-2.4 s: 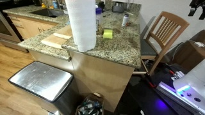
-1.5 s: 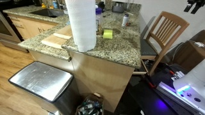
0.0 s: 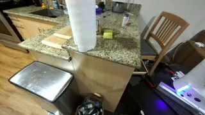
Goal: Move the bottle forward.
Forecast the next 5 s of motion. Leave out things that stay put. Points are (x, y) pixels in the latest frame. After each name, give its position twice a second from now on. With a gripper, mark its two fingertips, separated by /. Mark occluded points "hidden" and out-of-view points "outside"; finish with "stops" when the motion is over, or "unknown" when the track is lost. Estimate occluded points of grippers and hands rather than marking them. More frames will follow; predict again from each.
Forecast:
gripper: outside outside (138, 5)/(130, 3) (135, 8)/(127, 6) (130, 10)/(122, 7) (131, 12)/(122, 10) (131, 12)/(123, 10) (131, 13)/(123, 12) stops

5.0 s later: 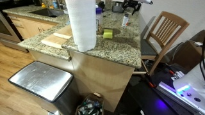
white pill bottle with orange label: (125, 20) (125, 20) (125, 20) (125, 20) (125, 20) (125, 20) (126, 20) (124, 20) (126, 14) (138, 7) (148, 6)
gripper: (132, 15)/(123, 13) (138, 8)/(129, 7) (142, 6)/(132, 5) (130, 21)/(122, 20) (130, 22)/(122, 21) (130, 21)/(122, 20) (130, 21)/(122, 20) (127, 21)/(123, 20) (121, 19)/(117, 18) (141, 6)/(137, 4) (148, 10)/(146, 7)

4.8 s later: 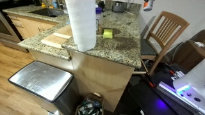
white pill bottle with orange label: (149, 3) (147, 10) (139, 14) (128, 17) (126, 18) (125, 19) (126, 20) (127, 21) (126, 20) (123, 16) hidden
gripper: (149, 5)/(146, 3) (147, 12)/(146, 9) (139, 19)/(138, 19) (127, 19)/(125, 19) (125, 20)/(124, 21) (124, 20)/(124, 21) (124, 22)/(126, 23) (125, 24)/(128, 25) (124, 21)/(127, 24) (119, 10)/(123, 13) outside

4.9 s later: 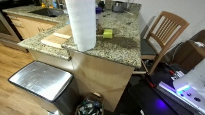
white pill bottle with orange label: hidden hidden (136, 2) (134, 16) (132, 31) (129, 36) (124, 38) (123, 40) (124, 41) (125, 43) (127, 44)
gripper: outside outside outside outside (131, 30)/(135, 31) (123, 38)/(125, 41) (121, 38)/(123, 42) (121, 39)/(123, 44) (123, 43)/(125, 47) (123, 42)/(125, 46) (124, 44)/(127, 48)

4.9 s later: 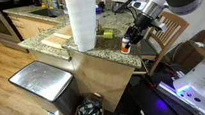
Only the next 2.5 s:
gripper: (124, 44)/(127, 48) (125, 43)/(130, 49) (126, 43)/(132, 50) (125, 40)/(131, 47) (123, 39)/(129, 46) (120, 32)/(125, 40)

